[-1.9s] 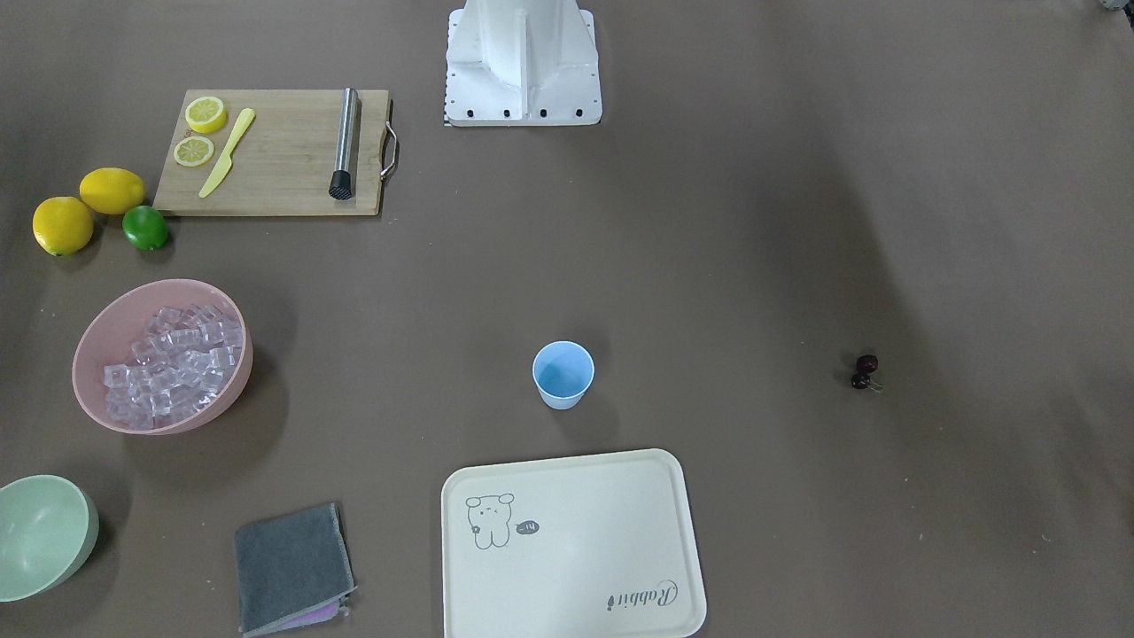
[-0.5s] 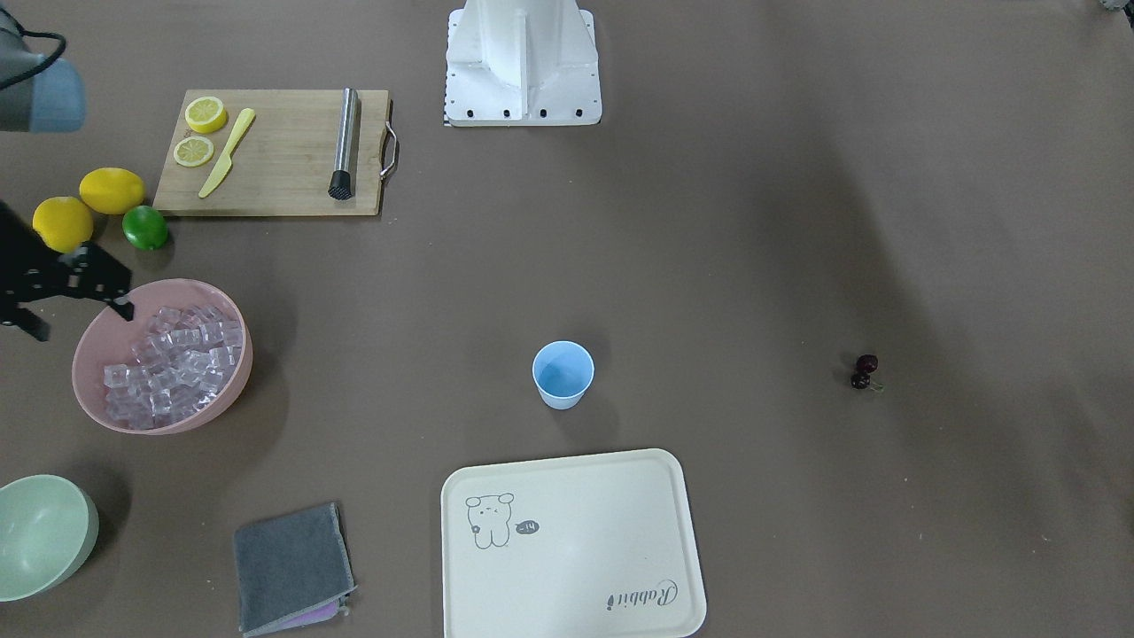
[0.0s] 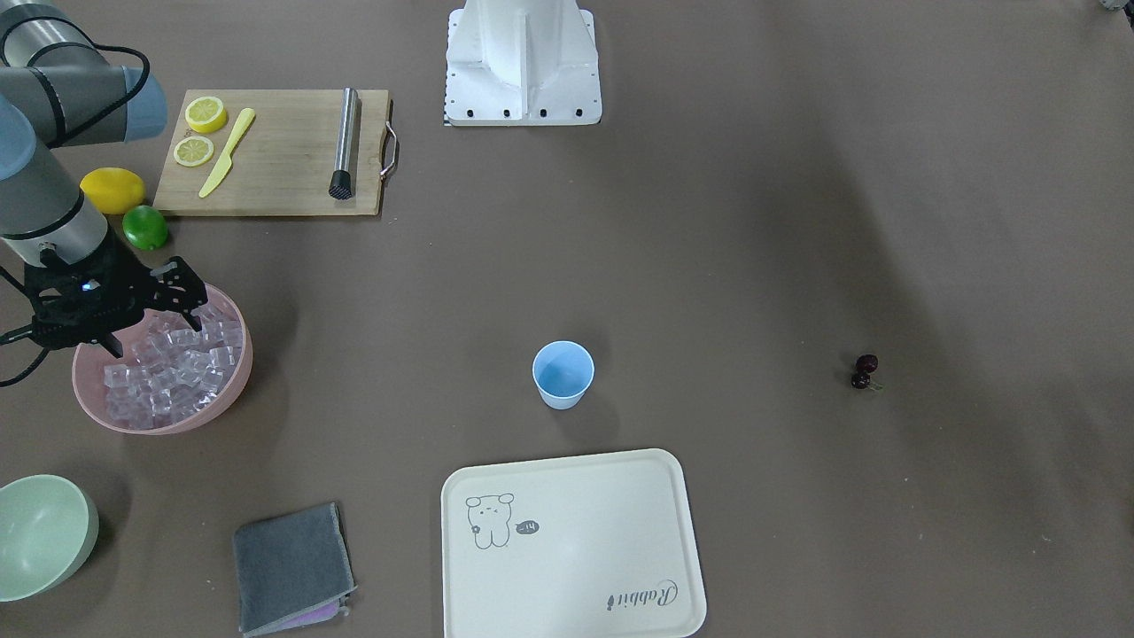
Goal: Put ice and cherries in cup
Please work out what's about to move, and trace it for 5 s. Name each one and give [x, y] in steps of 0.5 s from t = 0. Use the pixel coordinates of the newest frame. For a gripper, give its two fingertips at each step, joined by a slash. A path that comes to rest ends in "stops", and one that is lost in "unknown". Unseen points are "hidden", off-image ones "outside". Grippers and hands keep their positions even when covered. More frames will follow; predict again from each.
clear ice cube: [119, 376] [119, 376] [119, 376] [120, 375] [123, 372] [126, 370] [211, 350] [356, 331] [502, 353] [559, 365] [558, 372]
robot's right gripper: [198, 328]/[126, 352] [167, 348]/[94, 378] [130, 360]/[63, 389] [137, 362]/[81, 387] [139, 365]/[96, 384] [139, 369]/[119, 379] [171, 348]/[149, 358] [400, 319]/[380, 326] [551, 357]/[533, 363] [574, 365]/[547, 372] [478, 351]/[409, 374]

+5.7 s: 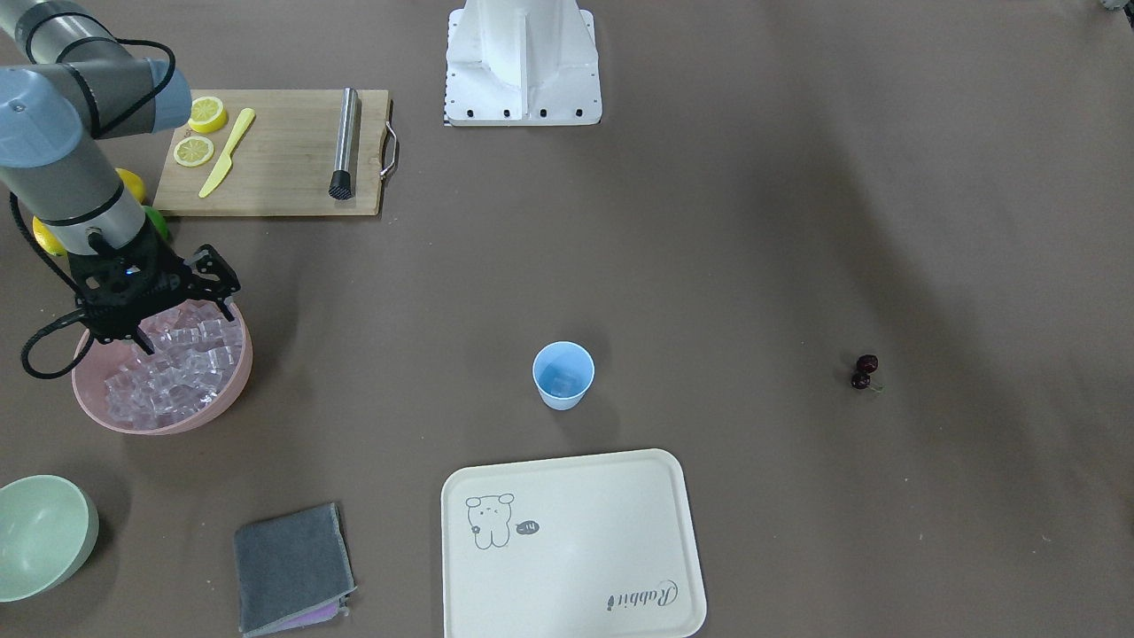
clear ice cube: [172, 342] [172, 342] [172, 342] [184, 337] [199, 332] [366, 333] [538, 336] [555, 361] [571, 383] stops
robot's left gripper: outside outside outside outside outside outside outside outside outside outside [1132, 266]/[1086, 266]
robot's right gripper: [232, 319]/[159, 349] [199, 319]/[128, 346] [200, 329]/[138, 353] [193, 334]/[158, 348] [217, 327]/[180, 343] [400, 312]/[361, 320] [568, 343]/[531, 346] [586, 350]/[549, 354] [586, 346]/[513, 355] [385, 314]/[309, 336] [78, 280]/outside

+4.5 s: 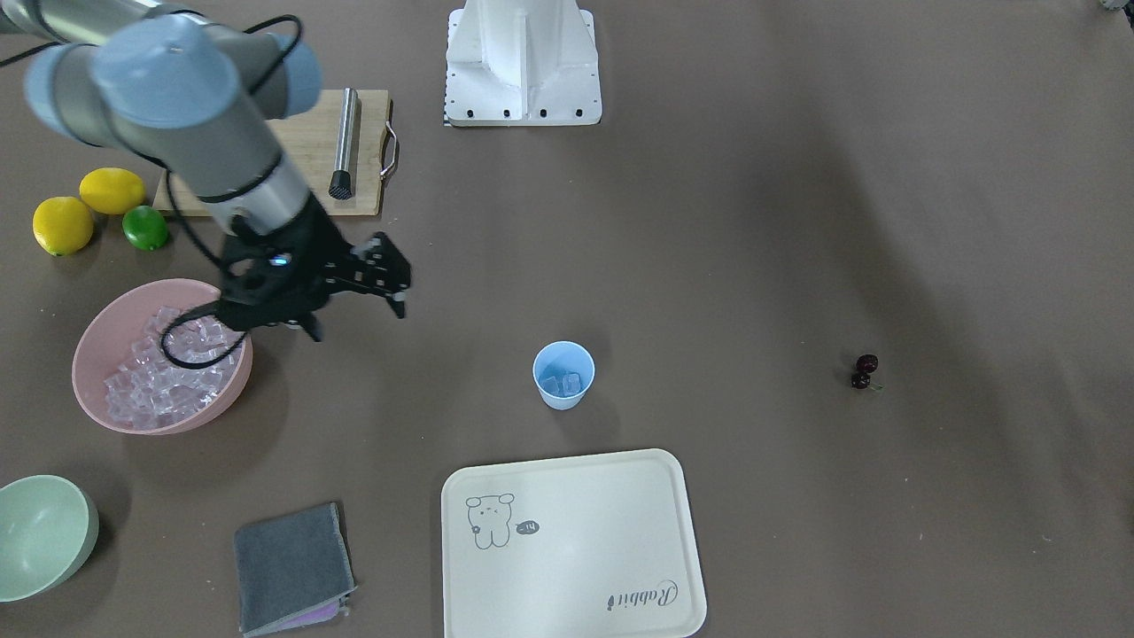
robot's left gripper: outside outside/[1093, 263] [1035, 308]/[983, 303] [915, 374]/[859, 367] [873, 386]/[835, 382] [872, 387]/[841, 384] [882, 391]/[848, 385] [873, 388]/[857, 385] [866, 387]/[851, 386] [829, 373]/[813, 372] [751, 361]/[734, 363]
robot's right gripper: [402, 316]/[327, 337] [94, 282]/[13, 317] outside outside outside outside outside outside outside outside outside

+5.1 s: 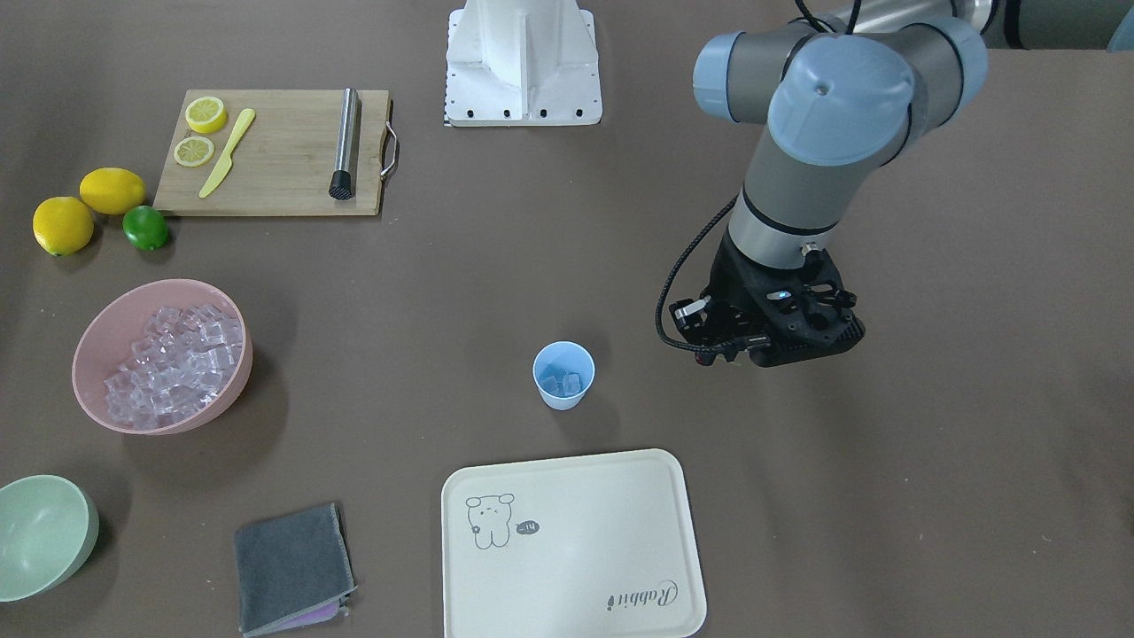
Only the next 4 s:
robot's left gripper: [726, 356]/[709, 359] [654, 350]/[637, 355] [599, 365]/[583, 371] [581, 366]/[563, 373] [608, 348]/[541, 375] [752, 336]/[685, 357] [1008, 305]/[939, 318] outside/[1090, 260] outside/[1114, 217]

